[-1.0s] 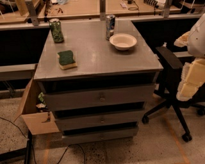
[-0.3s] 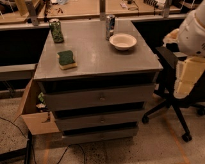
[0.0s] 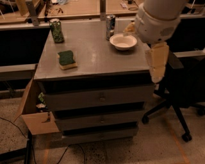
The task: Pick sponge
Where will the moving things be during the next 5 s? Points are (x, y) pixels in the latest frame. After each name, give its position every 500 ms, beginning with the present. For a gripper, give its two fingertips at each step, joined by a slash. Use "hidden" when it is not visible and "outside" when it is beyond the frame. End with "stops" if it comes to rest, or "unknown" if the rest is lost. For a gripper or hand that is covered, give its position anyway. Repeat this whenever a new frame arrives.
robot gripper: (124, 34)/(155, 82) (100, 28)/(139, 68) (92, 26)/(132, 62) (84, 23)/(127, 52) (75, 18)/(120, 44) (70, 20)/(115, 43) (57, 25)/(104, 38) (53, 38)/(96, 44) (54, 48)/(95, 51) (51, 57)/(91, 56) (51, 61)/(88, 58)

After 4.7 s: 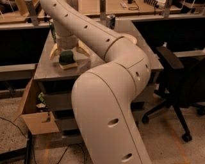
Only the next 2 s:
green and yellow sponge: (67, 60) (67, 60) (69, 60) (72, 56) (76, 47)
robot gripper: (51, 59)/(90, 57) (51, 63)/(87, 59) (57, 62)/(82, 60) (64, 57)/(81, 57) (68, 48)/(85, 49)

